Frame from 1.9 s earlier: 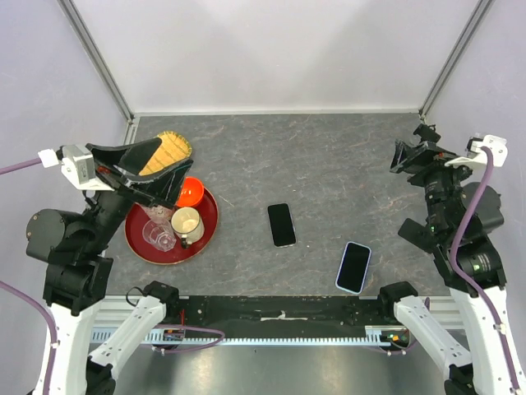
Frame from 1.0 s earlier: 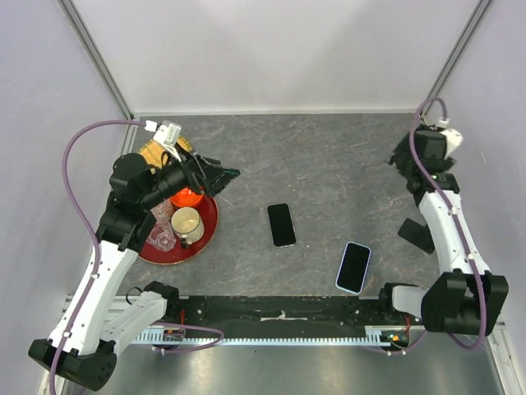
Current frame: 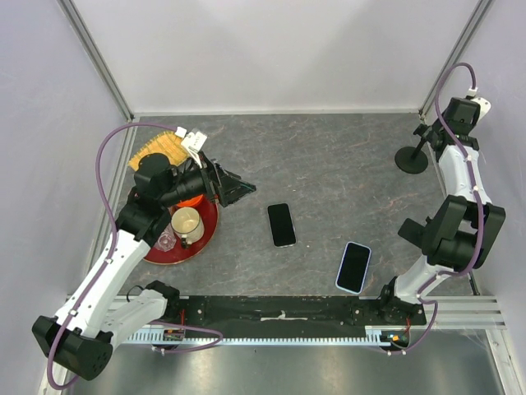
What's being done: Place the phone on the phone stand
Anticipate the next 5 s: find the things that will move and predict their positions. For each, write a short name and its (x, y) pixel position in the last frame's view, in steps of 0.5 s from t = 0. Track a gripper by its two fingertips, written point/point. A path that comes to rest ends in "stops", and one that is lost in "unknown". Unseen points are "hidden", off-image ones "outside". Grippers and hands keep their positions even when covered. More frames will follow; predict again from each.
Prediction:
black round-base phone stand: (415, 151) (415, 151) (415, 151) (371, 153) (304, 172) (293, 177) stops
robot's right gripper: (434, 134)/(445, 142) (431, 143)/(437, 146) (432, 144)/(434, 145) (394, 143)/(396, 144) (315, 158)/(317, 158) (306, 166)/(308, 166) (297, 168)/(317, 165) (285, 202)/(311, 190) (265, 229)/(290, 219) (273, 229)/(298, 223) (270, 231)/(295, 224)

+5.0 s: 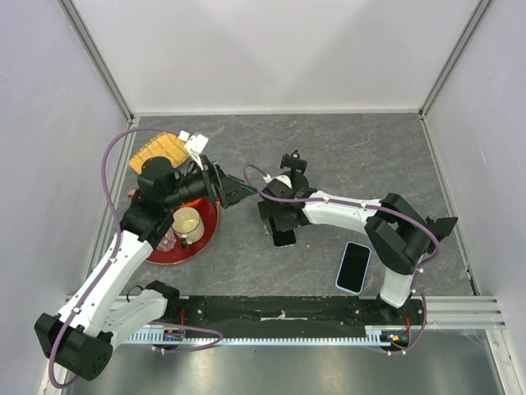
black phone with clear case: (281, 225) (281, 225) (280, 225) (271, 222) (266, 221) (267, 221) (266, 222) (267, 222) (270, 217) (264, 189) (266, 182)
robot's left gripper: (244, 182)/(256, 189) (215, 172)/(230, 182) (211, 172)/(228, 179) (204, 176)/(224, 177) (202, 177)/(222, 179) (197, 178)/(217, 180) (198, 178)/(218, 180) (200, 178)/(220, 181) (203, 181)/(223, 183) (214, 188)/(232, 190) (249, 205)/(263, 209)
robot's right gripper: (271, 231)/(296, 224) (268, 234)/(293, 226) (272, 234)/(293, 228) (279, 220)/(279, 220) (262, 228)/(284, 214) (257, 228)/(277, 212) (255, 226)/(275, 212) (259, 223)/(275, 214) (260, 215)/(278, 205) (254, 189)/(273, 186) (258, 177)/(274, 182)

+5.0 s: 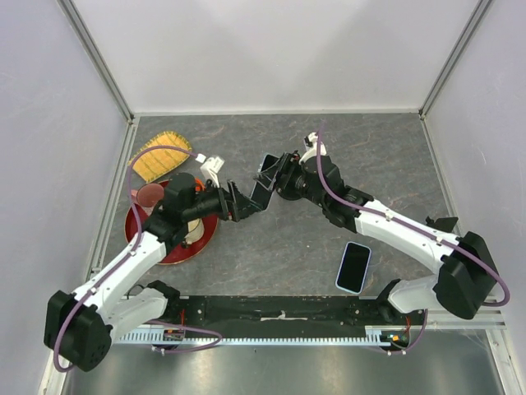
black round-base phone stand: (293, 177) (293, 177) (293, 177) (293, 177) (293, 177) (293, 177) (293, 177) (293, 177) (292, 177) (295, 182) (302, 198)
black phone with clear case: (265, 182) (269, 185) (273, 192) (280, 206) (297, 187) (323, 178) (336, 176) (335, 179) (327, 181) (309, 185) (293, 189)
robot's left gripper: (248, 203)/(261, 207) (262, 204)/(263, 205) (266, 217)/(267, 217) (268, 226)/(269, 226) (253, 191)/(268, 197) (258, 171)/(266, 174) (275, 167)/(284, 172) (281, 158)/(287, 162) (283, 157)/(286, 159) (286, 161)/(286, 161) (292, 175)/(292, 175)
robot's right gripper: (258, 177)/(274, 181) (259, 180)/(277, 185) (283, 193)/(292, 183) (282, 197)/(283, 193) (291, 185)/(292, 184) (343, 166)/(345, 165) (339, 170)/(342, 169) (338, 174)/(341, 173) (333, 176)/(335, 175) (312, 176)/(314, 174) (294, 183)/(294, 181)

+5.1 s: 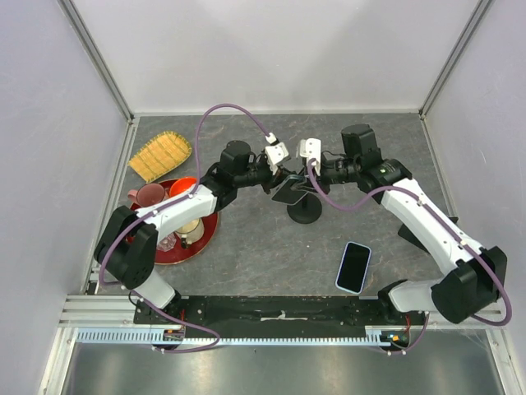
black round-base phone stand: (302, 200) (302, 201) (302, 197) (297, 193) (294, 193) (293, 194) (298, 192) (303, 191) stops
black phone with clear case: (292, 189) (288, 187) (291, 184) (291, 182) (288, 184) (285, 186) (297, 181) (307, 178) stops
robot's left gripper: (292, 176)/(292, 176) (292, 179)/(292, 179) (289, 174)/(289, 174) (277, 171)/(277, 171) (272, 174)/(272, 174) (270, 180)/(270, 180) (263, 170)/(271, 172) (267, 162)/(279, 167) (293, 174)/(300, 185) (296, 175)/(301, 187) (300, 178)/(304, 188)
robot's right gripper: (292, 185)/(292, 182) (285, 185)/(285, 182) (288, 183)/(288, 180) (293, 175)/(295, 173) (287, 176)/(289, 174) (284, 177)/(286, 176) (295, 168)/(297, 167) (308, 174)/(324, 166) (311, 174)/(333, 162) (308, 180)/(332, 168) (308, 181)/(330, 171)

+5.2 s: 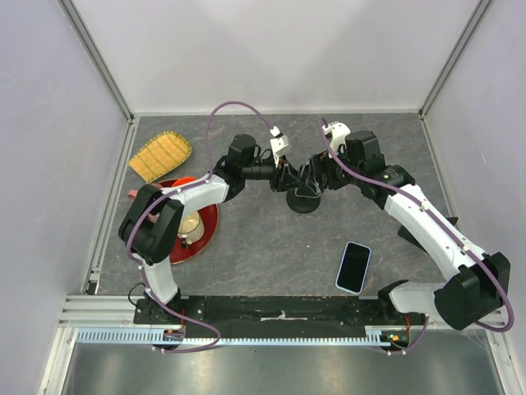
black round-base phone stand: (304, 191) (306, 188) (305, 187) (305, 187) (305, 187) (305, 187) (305, 187) (305, 187) (300, 189) (279, 184) (253, 155)
black phone with clear case: (309, 179) (312, 175) (312, 174) (312, 174) (312, 174) (312, 174) (311, 174) (311, 174) (306, 173) (282, 167) (252, 138)
robot's left gripper: (303, 178)/(305, 184) (303, 173)/(306, 179) (290, 170)/(302, 185) (266, 170)/(282, 182) (247, 183)/(264, 196) (249, 185)/(265, 197) (247, 186)/(263, 199) (246, 188)/(263, 200) (244, 187)/(261, 200) (208, 175)/(230, 184) (186, 178)/(209, 185)
robot's right gripper: (307, 182)/(328, 173) (306, 178)/(331, 170) (309, 176)/(334, 175) (313, 168)/(341, 167) (305, 164)/(335, 162) (305, 165)/(334, 160) (303, 164)/(328, 160) (302, 165)/(328, 162) (300, 158)/(326, 156) (274, 155)/(300, 154) (240, 123)/(264, 122)

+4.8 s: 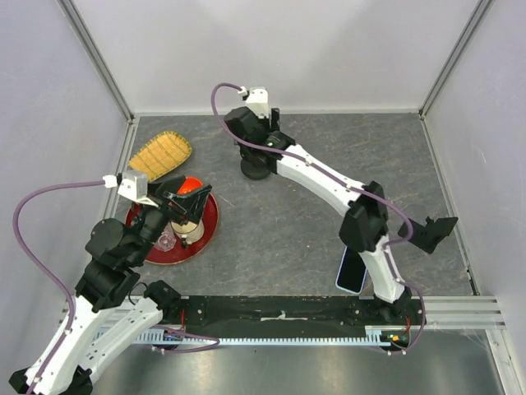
black round-base phone stand: (256, 158) (247, 148) stops
black phone with clear case: (256, 141) (245, 132) stops
black folding phone stand: (427, 234) (427, 234) (427, 234) (427, 234) (427, 234) (427, 234) (427, 234) (427, 234) (425, 232) (418, 226) (398, 203)
robot's left gripper: (186, 176)/(209, 183) (187, 178)/(210, 185) (190, 178)/(214, 185) (192, 178)/(216, 187) (196, 182)/(220, 195) (211, 190)/(233, 207) (225, 201)/(244, 220) (229, 202)/(248, 222) stops
robot's right gripper: (247, 129)/(272, 128) (235, 119)/(258, 118) (234, 119)/(258, 118) (246, 97)/(278, 97) (313, 169)/(342, 161) (430, 180)/(463, 186) (446, 203)/(474, 222) (444, 213)/(461, 230) (442, 216)/(453, 228) (444, 215)/(446, 218) (427, 190)/(427, 190)

